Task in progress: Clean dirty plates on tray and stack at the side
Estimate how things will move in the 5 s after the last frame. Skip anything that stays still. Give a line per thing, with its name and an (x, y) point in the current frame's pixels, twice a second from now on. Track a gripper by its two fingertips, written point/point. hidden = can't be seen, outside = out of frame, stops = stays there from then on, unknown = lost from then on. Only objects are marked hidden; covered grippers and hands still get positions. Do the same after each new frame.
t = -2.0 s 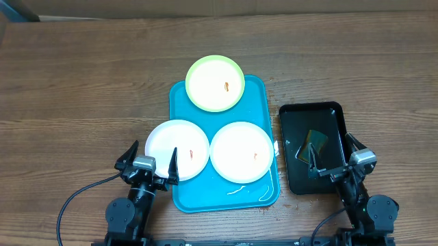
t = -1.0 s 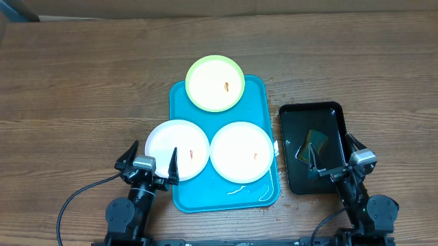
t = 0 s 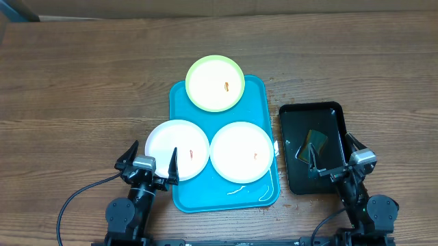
robot's left gripper: (138, 142)/(175, 149) (138, 142)/(175, 149) (138, 142)/(175, 149) (138, 142)/(175, 149) (138, 142)/(175, 149) (138, 142)/(175, 149) (138, 142)/(175, 149) (141, 142)/(177, 149) (150, 134)/(187, 152) (144, 123)/(183, 138) (159, 121)/(193, 132)
robot's right gripper: (310, 146)/(345, 135) (310, 146)/(345, 135) (310, 146)/(345, 135) (310, 146)/(345, 135) (310, 146)/(345, 135) (310, 146)/(345, 135) (310, 146)/(345, 135) (302, 151)/(334, 137) (307, 149)/(338, 135) (312, 105)/(343, 105) (306, 124)/(327, 134)

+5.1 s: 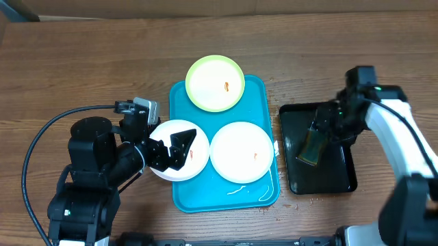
robot's left gripper: (160, 121)/(194, 132) (161, 122)/(194, 133) (161, 123)/(194, 133) (161, 123)/(194, 134) (161, 124)/(194, 134) (161, 124)/(194, 134) (163, 123)/(195, 132) (168, 134)/(199, 143) (153, 146)/(186, 148) (183, 142)/(204, 145) (206, 135)/(219, 137)
robot's right gripper: (310, 131)/(328, 140) (315, 146)/(316, 146) (305, 141)/(327, 151) (314, 152)/(315, 152) (303, 143)/(329, 151) (310, 164)/(316, 166) (310, 148)/(316, 150) (304, 137)/(320, 142) (313, 144)/(314, 145) stops

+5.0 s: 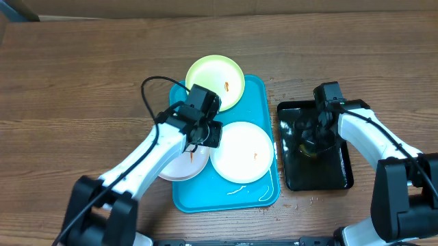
white plate: (242, 152) (242, 152) (242, 152) (243, 152) (244, 152) (246, 150) (247, 149) (246, 149) (250, 141) (271, 122) (307, 100)
pale pinkish-white plate: (178, 150) (178, 150) (176, 151) (176, 151) (176, 151) (178, 151) (181, 151) (179, 150) (173, 150) (168, 150) (168, 150)
black water tray: (314, 146) (314, 146) (314, 146) (314, 146) (314, 146) (315, 145) (319, 144) (324, 143) stops
green and yellow sponge: (312, 142) (312, 143) (295, 145) (267, 147) (247, 151) (254, 152) (274, 147) (293, 139) (315, 138) (321, 146) (323, 144)
robot's left gripper: (206, 135)/(219, 137) (212, 140)/(218, 141) (215, 145)/(215, 145) (215, 147)/(215, 147) (215, 147)/(215, 147) (215, 147)/(215, 147) (219, 148)/(219, 148) (214, 147)/(215, 147) (218, 138)/(218, 138) (240, 110)/(240, 110) (278, 86)/(278, 86)
robot's right gripper: (314, 145)/(314, 145) (314, 146)/(314, 146) (314, 148)/(314, 148) (287, 142)/(287, 142) (246, 154)/(246, 154) (258, 158)/(258, 158) (281, 154)/(281, 154) (305, 138)/(305, 138) (321, 144)/(328, 146) (312, 145)/(331, 154) (364, 135)/(379, 154)

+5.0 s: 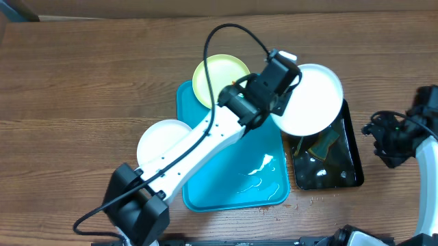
white plate: (307, 100) (315, 107) (319, 106) (315, 104) (314, 107) (268, 114) (183, 124) (98, 135) (89, 134) stops
robot's left gripper: (275, 86)/(276, 87) (297, 90)/(297, 90) (307, 89)/(307, 89) (305, 86)/(305, 86) (297, 88)/(297, 88) (274, 94)/(274, 94) (131, 79)/(131, 79) (72, 154)/(72, 153) (72, 158)/(82, 143) (124, 142)/(140, 138) (139, 155)/(141, 155)
robot's right gripper: (362, 134)/(378, 153) (363, 134)/(377, 154) (362, 134)/(377, 153) (363, 133)/(377, 153) (363, 133)/(377, 152) (362, 134)/(377, 153) (351, 130)/(366, 147) (323, 130)/(340, 142) stops

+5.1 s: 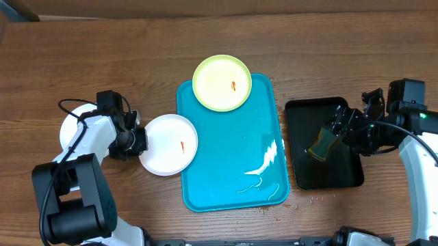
pale pinkish-white plate: (168, 145) (190, 148) (210, 151) (220, 152) (220, 152) (220, 152) (220, 152) (220, 152) (220, 152) (225, 153) (232, 151)
green and yellow sponge: (323, 144) (323, 144) (323, 144) (321, 145) (320, 151) (319, 158) (317, 159) (318, 158) (317, 154) (302, 137) (247, 139)
robot's left gripper: (141, 153)/(141, 153) (157, 151)/(158, 151) (185, 147)/(193, 147) (185, 148)/(197, 147) (185, 148)/(197, 147) (183, 148)/(199, 146) (182, 148)/(200, 146) (183, 147)/(203, 147) (185, 144)/(204, 145) (197, 149)/(197, 149) (204, 148)/(204, 148)
robot's right gripper: (322, 128)/(341, 140) (322, 126)/(341, 138) (316, 137)/(335, 146) (320, 146)/(328, 151) (318, 155)/(327, 160) (306, 167)/(316, 172) (312, 158)/(324, 163) (316, 153)/(327, 158) (323, 158)/(323, 158) (309, 132)/(309, 132) (244, 140)/(244, 140)

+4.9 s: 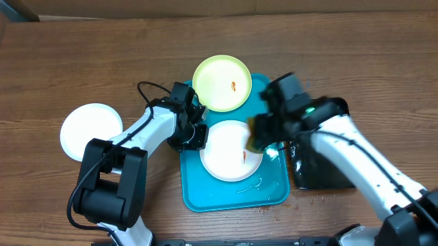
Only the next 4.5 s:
pale pinkish-white plate: (231, 151) (232, 151) (234, 152) (234, 152) (230, 152) (227, 152) (236, 142) (274, 112) (321, 104) (311, 96)
green and yellow sponge: (257, 135) (233, 151) (247, 158) (270, 155) (297, 144) (319, 139) (315, 154) stops
robot's left gripper: (204, 148)/(204, 148) (205, 148)/(205, 148) (204, 148)/(204, 148) (208, 150)/(208, 150) (202, 148)/(202, 148) (200, 150)/(200, 150) (203, 136)/(203, 136) (246, 96)/(246, 96) (290, 90)/(290, 90) (295, 81)/(295, 81)
robot's right gripper: (257, 136)/(257, 136) (233, 156)/(233, 156) (256, 160)/(256, 160) (272, 162)/(272, 162) (297, 139)/(297, 139) (323, 141)/(323, 141) (310, 142)/(335, 153) (349, 133)/(373, 155) (352, 137)/(375, 160) (352, 137)/(375, 160)

